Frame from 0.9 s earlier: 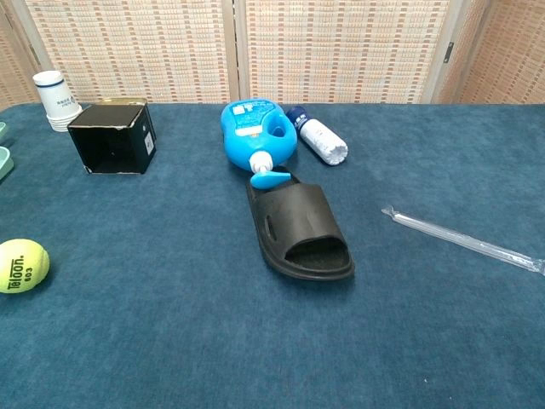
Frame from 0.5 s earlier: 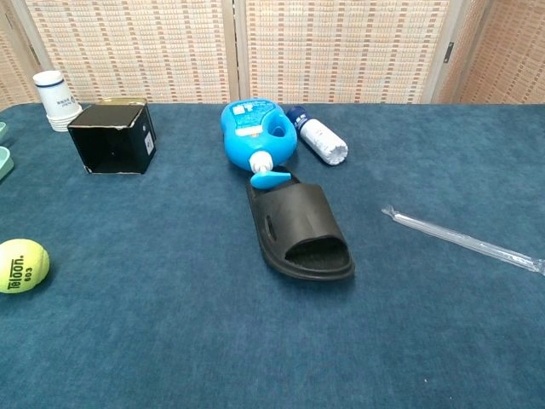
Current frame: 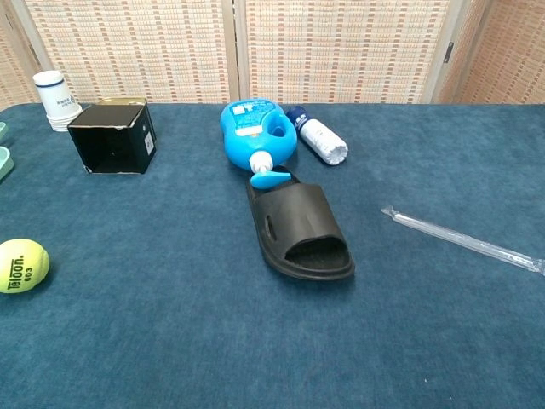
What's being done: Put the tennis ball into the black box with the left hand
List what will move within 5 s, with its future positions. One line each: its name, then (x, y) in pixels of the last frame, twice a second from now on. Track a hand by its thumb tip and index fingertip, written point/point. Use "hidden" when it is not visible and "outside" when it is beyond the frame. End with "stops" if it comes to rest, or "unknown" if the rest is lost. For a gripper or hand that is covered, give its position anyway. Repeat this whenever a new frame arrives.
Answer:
yellow tennis ball: (20, 266) (20, 266) (20, 266) (24, 262) (41, 240) (68, 214) (100, 184) (116, 163) (120, 151) stops
left robot hand: outside outside (25, 319)/(13, 314) (50, 304)/(37, 298) (53, 277)/(40, 270) (70, 241)/(59, 234) (101, 200)/(92, 194) (123, 181)/(114, 174) (136, 170)/(136, 146) (139, 169)/(145, 137) (139, 182)/(145, 150)

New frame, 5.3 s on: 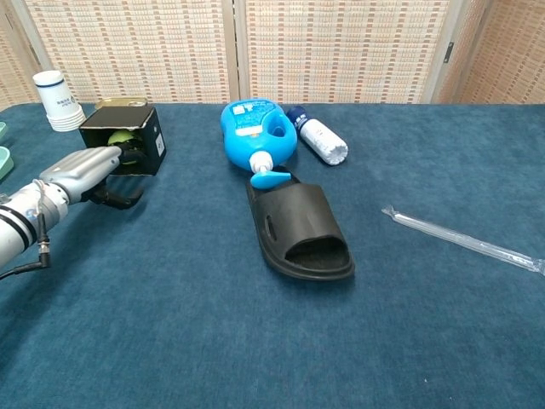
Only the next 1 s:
left robot hand: (141, 191)/(146, 158) (120, 199)/(128, 176) (58, 205)/(65, 198)

